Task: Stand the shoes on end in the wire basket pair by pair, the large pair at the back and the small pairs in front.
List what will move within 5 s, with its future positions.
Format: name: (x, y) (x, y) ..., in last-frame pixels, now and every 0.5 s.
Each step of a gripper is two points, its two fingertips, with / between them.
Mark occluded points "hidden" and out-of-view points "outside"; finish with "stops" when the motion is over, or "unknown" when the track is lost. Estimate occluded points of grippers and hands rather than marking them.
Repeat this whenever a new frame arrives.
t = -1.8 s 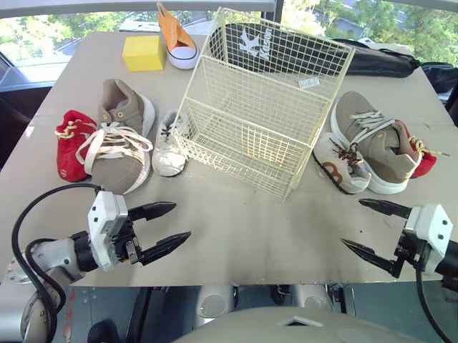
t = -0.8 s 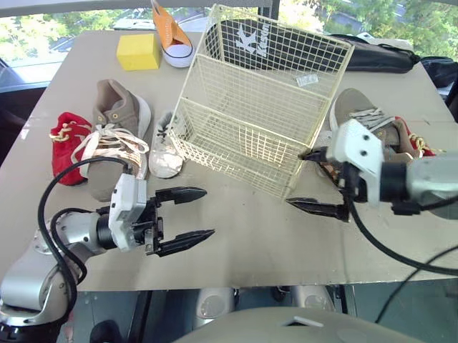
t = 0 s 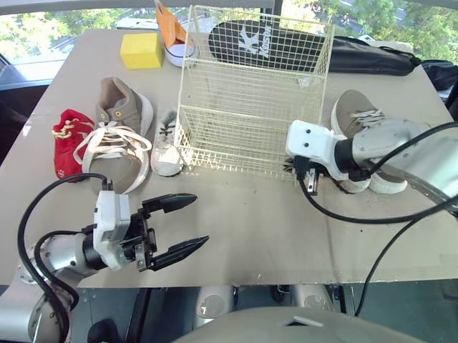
large taupe sneaker: (374, 142) (374, 142) (374, 142) (374, 142) (371, 140) (369, 132) (424, 49) (384, 72) (316, 152) (280, 164) (247, 107)
small white shoe with brown laces: (341, 163) (343, 163) (347, 163) (345, 163) (343, 162) (343, 161) (339, 132) (335, 115) stops
left gripper: (198, 197)/(209, 237) (196, 201)/(210, 240) (220, 157)/(239, 193) (255, 140)/(270, 177) (272, 142)/(283, 181) (271, 141)/(283, 178) (247, 85)/(263, 102) (201, 34)/(217, 38) (211, 60)/(218, 75) (228, 106)/(232, 125) (213, 106)/(220, 114)
right gripper: (285, 161)/(283, 169) (305, 165)/(303, 172) (333, 100)/(314, 129) (400, 125)/(370, 146) (421, 156)/(398, 165) (409, 149)/(394, 156) outside (434, 118)/(429, 122) (415, 131)/(412, 147) (376, 110)/(376, 145) (360, 63)/(351, 120)

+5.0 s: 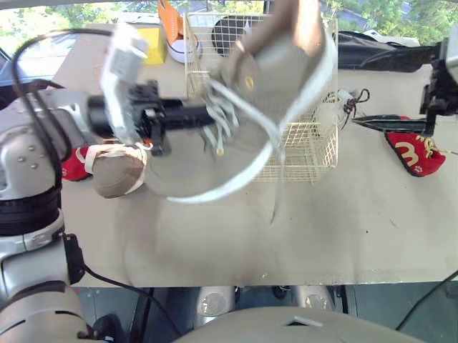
cream wire basket: (259, 102) (259, 102) (259, 102) (259, 102) (259, 102) (259, 102) (259, 102) (261, 102) (264, 101) (264, 101) (271, 100)
large taupe sneaker: (247, 107) (254, 50) (268, 64) (291, 31) (302, 23) (286, 46) (284, 53) (287, 54) (290, 54) (294, 54) (300, 53)
large taupe sneaker: (122, 139) (122, 139) (122, 139) (122, 139) (122, 139) (122, 139) (122, 139) (123, 138) (124, 137) (133, 134) (140, 68)
small white shoe with brown laces: (171, 142) (171, 142) (171, 142) (169, 143) (168, 143) (168, 143) (168, 143) (170, 142) (172, 141) (178, 142) (184, 141)
left gripper: (213, 106)/(220, 114) (211, 37)/(229, 50) (225, 53)/(248, 76) (216, 101)/(236, 128) (206, 130)/(226, 159) (202, 134)/(222, 163) (127, 132)/(150, 143) (111, 133)/(127, 140) (114, 137)/(120, 142) (118, 136)/(121, 144) (112, 56)/(117, 66)
right gripper: (360, 63)/(351, 120) (290, 43)/(279, 57) (297, 49)/(283, 62) (317, 18)/(310, 23) (325, 11)/(322, 17) (317, 26)/(303, 60) (342, 68)/(334, 117) (322, 100)/(317, 157) (290, 128)/(285, 194) (287, 134)/(280, 199) (294, 115)/(284, 175)

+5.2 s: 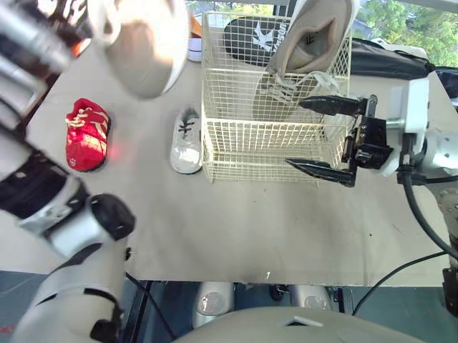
cream wire basket: (275, 99) (269, 101) (267, 101) (265, 101) (264, 101) (263, 101) (259, 101) (256, 101) (256, 101) (257, 101) (263, 101)
large taupe sneaker: (304, 53) (297, 53) (297, 54) (298, 54) (299, 54) (301, 54) (297, 53) (293, 52) (293, 52) (294, 51) (302, 53)
large taupe sneaker: (143, 25) (215, 13) (232, 18) (235, 28) (238, 38) (242, 47) (237, 47) (233, 47) (233, 46) (235, 46) (243, 46)
small white shoe with brown laces: (343, 116) (339, 116) (337, 115) (336, 115) (335, 115) (333, 114) (330, 113) (328, 112) (334, 106) (376, 92) (349, 74)
small white shoe with brown laces: (187, 141) (183, 142) (181, 143) (181, 143) (180, 143) (180, 144) (177, 145) (174, 147) (173, 147) (174, 146) (179, 144)
small red shoe: (419, 152) (414, 149) (413, 149) (413, 149) (413, 149) (413, 149) (410, 146) (408, 144) (406, 143) (406, 143) (412, 147)
left gripper: (107, 4)/(114, 14) (188, 1)/(216, 8) (213, 27)/(241, 41) (224, 61)/(246, 83) (235, 95)/(252, 126) (246, 129)/(258, 168) (257, 109)/(270, 150) (267, 89)/(281, 132) (275, 87)/(288, 132) (285, 83)/(301, 126) (290, 73)/(314, 98)
right gripper: (298, 104)/(286, 160) (337, 76)/(304, 126) (349, 84)/(314, 124) (354, 102)/(321, 129) (360, 120)/(329, 135) (365, 138)/(336, 140) (352, 126)/(330, 130) (339, 114)/(324, 120) (337, 112)/(327, 119) (379, 112)/(370, 116) (368, 105)/(354, 114)

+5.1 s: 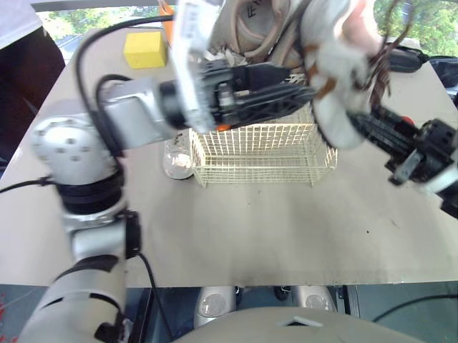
small white shoe with brown laces: (339, 70) (289, 145) (280, 153) (271, 160) (264, 161) (268, 131) (271, 101) (258, 89) (240, 82) (257, 116) (269, 112)
left gripper: (291, 71)/(316, 91) (226, 113)/(235, 124) (235, 125)/(243, 135) (245, 138)/(252, 147) (249, 142)/(256, 151) (233, 113)/(240, 122) (218, 83)/(224, 93) (223, 88)/(231, 96) (234, 101)/(244, 108) (246, 128)/(254, 144) (239, 127)/(247, 148)
right gripper: (361, 104)/(346, 114) (319, 137)/(322, 150) (305, 128)/(312, 157) (292, 118)/(303, 163) (282, 110)/(295, 164) (291, 106)/(294, 142) (299, 103)/(294, 120) (305, 113)/(297, 136) (312, 127)/(302, 161) (293, 124)/(290, 157) (297, 113)/(291, 131)

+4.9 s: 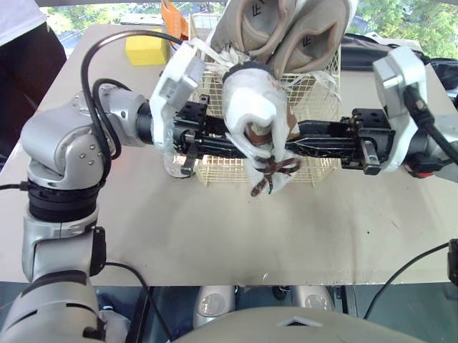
large taupe sneaker: (245, 46) (245, 46) (245, 46) (245, 46) (245, 46) (245, 46) (245, 46) (254, 46) (252, 47) (245, 49) (244, 49)
small white shoe with brown laces: (260, 126) (304, 54) (301, 77) (301, 95) (298, 101) (301, 101) (298, 101) (305, 102) (304, 102) (298, 102) (298, 102)
small white shoe with brown laces: (180, 143) (180, 143) (180, 143) (180, 143) (180, 143) (182, 144) (173, 139) (191, 37) (243, 71) (255, 102) (254, 102)
left gripper: (245, 131)/(252, 152) (214, 111)/(228, 135) (210, 125)/(227, 163) (188, 126)/(206, 156) (136, 129)/(157, 133) (179, 145)/(185, 149) (161, 136)/(167, 144) (160, 21)/(173, 31) (210, 75)/(224, 93) (202, 95)/(234, 128) (236, 104)/(261, 138)
right gripper: (290, 127)/(285, 145) (326, 57)/(316, 77) (323, 79)/(318, 91) (335, 90)/(321, 121) (342, 121)/(333, 179) (318, 141)/(309, 207) (326, 132)/(308, 189) (343, 127)/(321, 179) (365, 128)/(333, 178) (374, 129)/(341, 177) (397, 133)/(370, 171)

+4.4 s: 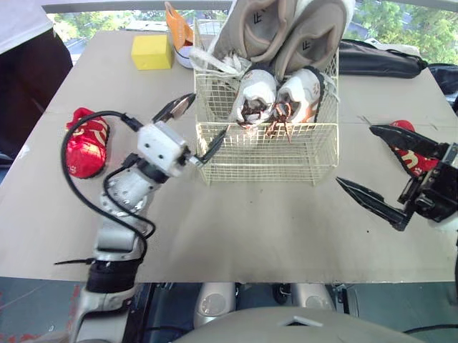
small red shoe: (414, 148) (414, 148) (414, 148) (414, 157) (395, 184) (320, 150) (317, 123) (315, 97) (295, 119) (300, 173) (325, 205)
left gripper: (195, 94)/(228, 126) (229, 102)/(256, 136) (263, 111)/(283, 145) (290, 118)/(305, 151) (292, 122)/(301, 149) (295, 136)/(298, 157) (290, 116)/(295, 134) (285, 97)/(292, 111) (266, 94)/(277, 116) (261, 111)/(274, 141) (267, 147)/(272, 183)
right gripper: (369, 128)/(336, 178) (392, 132)/(364, 172) (415, 137)/(393, 166) (433, 141)/(416, 161) outside (341, 133)/(352, 150) (336, 118)/(339, 133) (331, 102)/(326, 116) (329, 99)/(323, 108) (325, 115)/(319, 124) (337, 160)/(326, 190)

